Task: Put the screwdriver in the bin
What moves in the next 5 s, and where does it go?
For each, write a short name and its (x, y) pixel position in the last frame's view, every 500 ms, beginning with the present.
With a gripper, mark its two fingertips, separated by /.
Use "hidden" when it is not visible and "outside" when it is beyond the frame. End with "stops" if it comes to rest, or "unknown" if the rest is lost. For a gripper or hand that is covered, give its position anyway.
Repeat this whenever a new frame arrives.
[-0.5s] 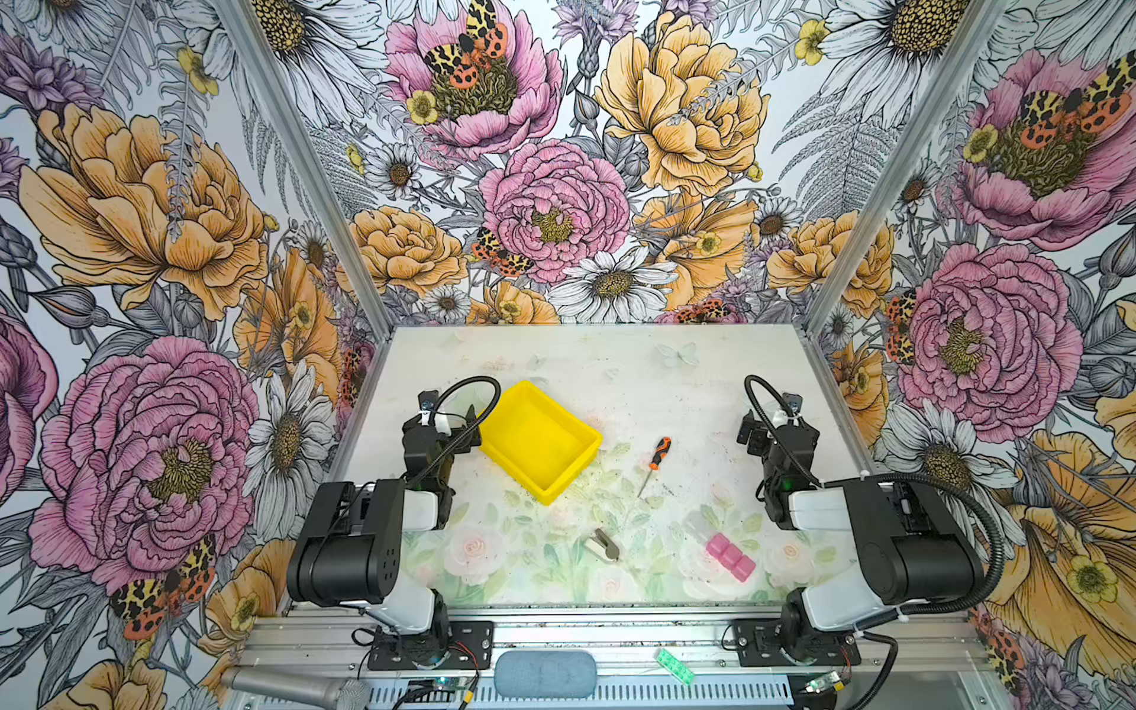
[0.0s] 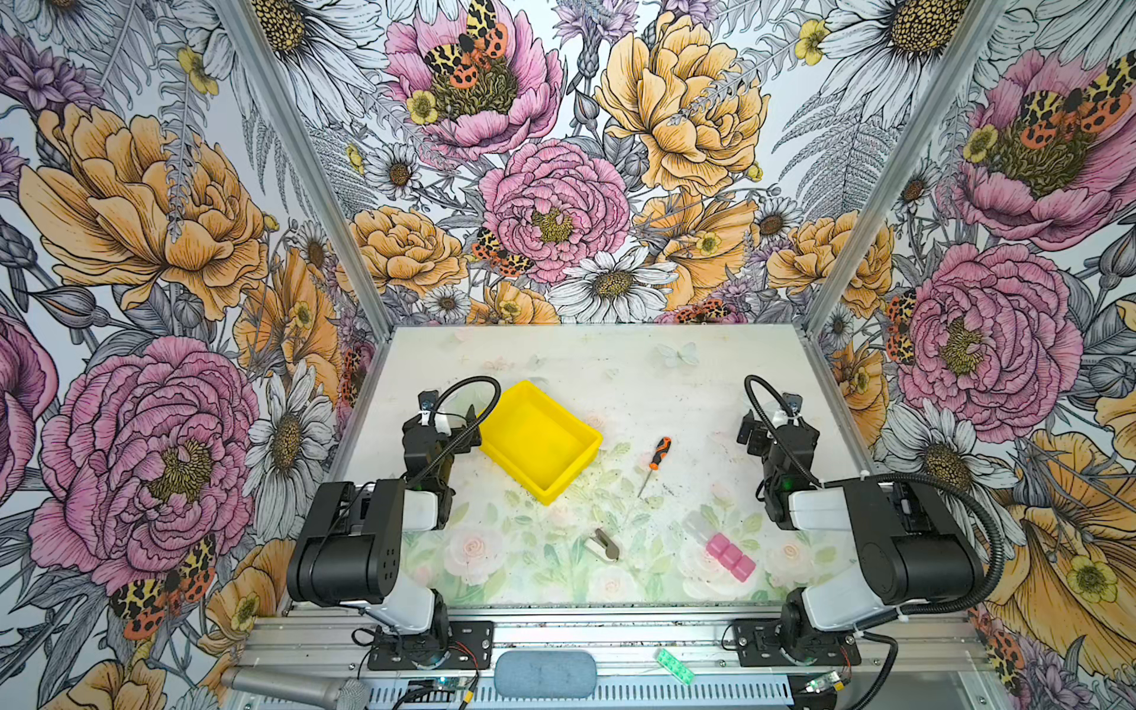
robot's left gripper: (428, 411)/(472, 408) (428, 411)/(472, 408) (424, 404)/(468, 400) (419, 411)/(462, 398) (452, 421)/(490, 405) (504, 434)/(541, 428) (542, 449)/(577, 457) (540, 458)/(576, 468) (543, 464)/(577, 479) stops
robot's right gripper: (751, 412)/(795, 422) (751, 412)/(795, 422) (753, 406)/(799, 416) (765, 374)/(809, 397) (710, 414)/(749, 441) (667, 427)/(707, 448) (650, 435)/(690, 453) (646, 443)/(682, 456) (649, 450)/(674, 457) (655, 452)/(667, 455) (654, 448)/(663, 450)

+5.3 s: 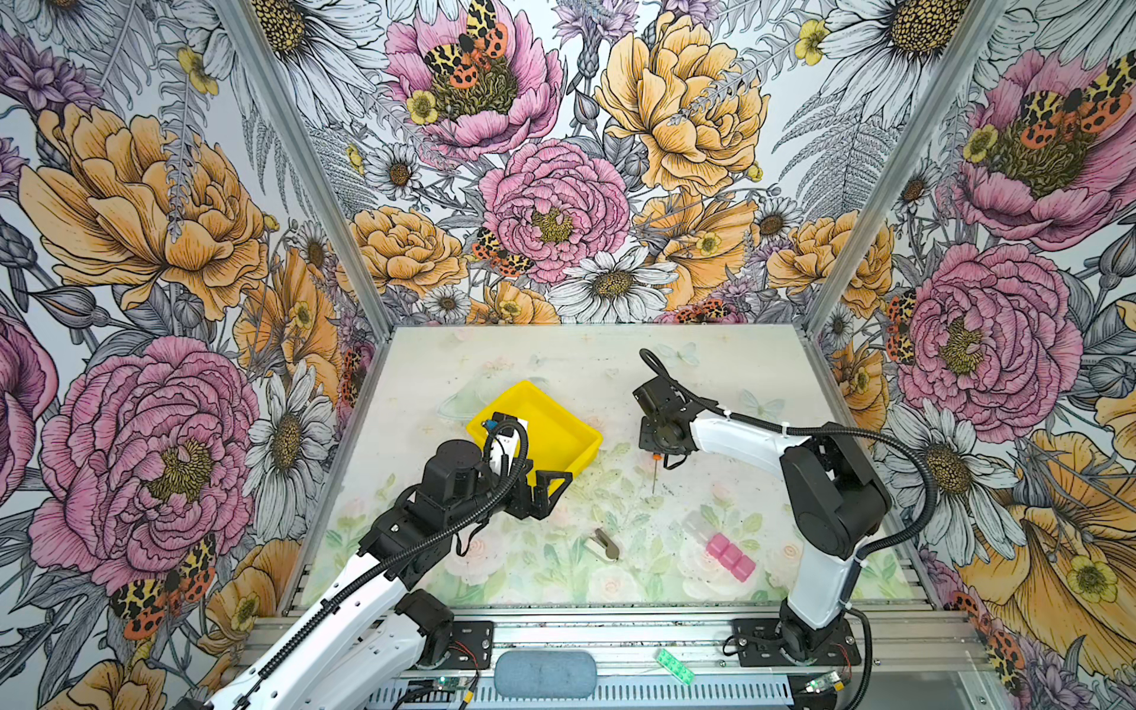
orange and black screwdriver: (657, 458) (646, 440) (585, 415) (553, 426) (538, 440) (538, 444) (534, 449) stops
robot's left gripper: (533, 464)/(570, 478) (523, 462)/(560, 473) (515, 465)/(553, 471) (481, 470)/(522, 464) (480, 473)/(520, 465) (481, 473)/(521, 466) (479, 473)/(519, 464) (472, 469)/(512, 459) (425, 452)/(469, 435) (409, 434)/(455, 424) (423, 422)/(466, 417)
robot's right gripper: (653, 441)/(663, 443) (637, 423)/(646, 423) (577, 388)/(586, 388) (535, 411)/(544, 410) (526, 425)/(535, 424) (527, 427)/(536, 427) (526, 426)/(542, 424) (536, 401)/(572, 396) (688, 378)/(737, 387) (744, 426)/(792, 435) (739, 413)/(783, 418)

